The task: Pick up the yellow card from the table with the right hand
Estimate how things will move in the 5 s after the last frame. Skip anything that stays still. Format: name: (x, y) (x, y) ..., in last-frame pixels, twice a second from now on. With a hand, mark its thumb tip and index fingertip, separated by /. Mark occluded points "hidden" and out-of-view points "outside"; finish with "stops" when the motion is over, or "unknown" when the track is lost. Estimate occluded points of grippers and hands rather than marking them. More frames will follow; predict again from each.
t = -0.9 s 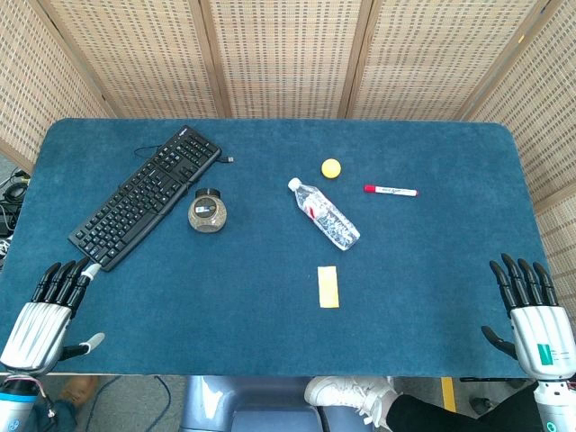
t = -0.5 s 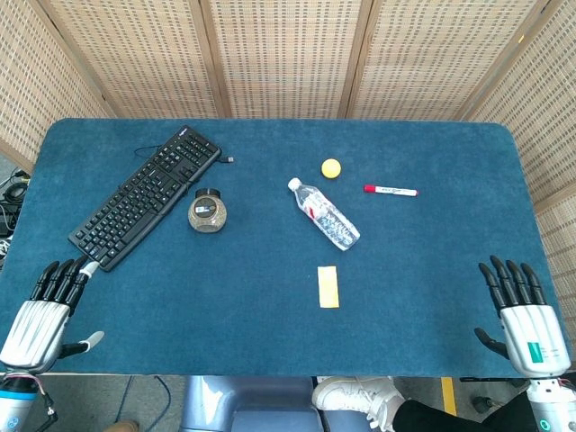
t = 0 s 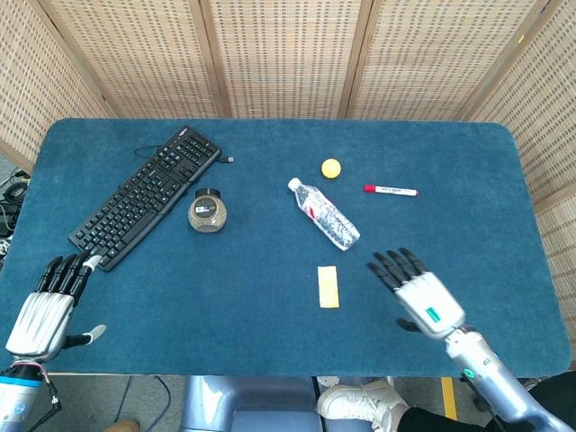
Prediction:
yellow card: (328, 287) (328, 287) (328, 287) (328, 287) (328, 287) (328, 287) (328, 287) (328, 286) (329, 284) (329, 283) (324, 242)
right robot hand: (397, 320)/(368, 264) (341, 310)/(306, 268) (330, 311)/(296, 275) (331, 308)/(300, 276) (332, 307)/(303, 273) (333, 309)/(303, 275) (332, 308)/(303, 274) (330, 304)/(305, 274) (326, 297)/(311, 278) (324, 293)/(314, 282) (318, 253)/(306, 237)

